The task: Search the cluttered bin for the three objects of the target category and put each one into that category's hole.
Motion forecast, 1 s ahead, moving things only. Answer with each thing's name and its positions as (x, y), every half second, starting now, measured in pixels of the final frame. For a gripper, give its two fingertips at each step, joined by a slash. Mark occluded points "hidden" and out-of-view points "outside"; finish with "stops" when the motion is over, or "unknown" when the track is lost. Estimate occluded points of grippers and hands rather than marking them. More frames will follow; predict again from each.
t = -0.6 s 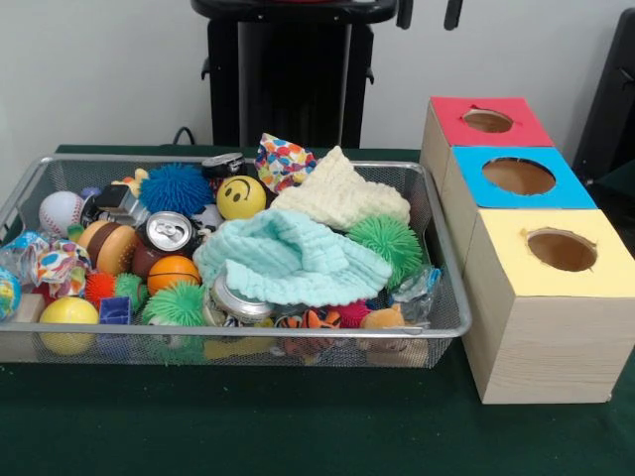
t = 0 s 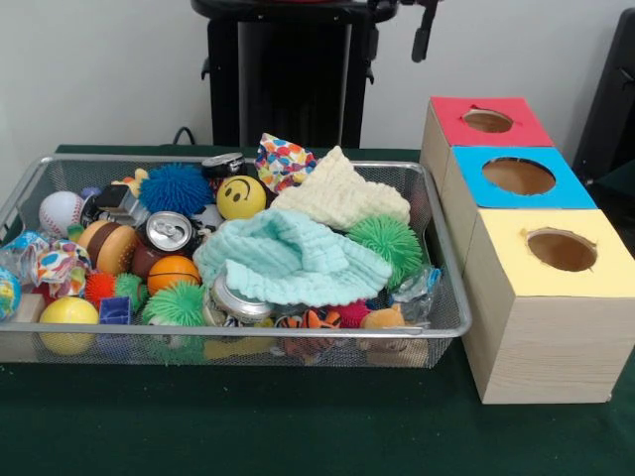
gripper: (406, 60)/(371, 59) (378, 88)/(343, 86) (365, 98)/(330, 97)

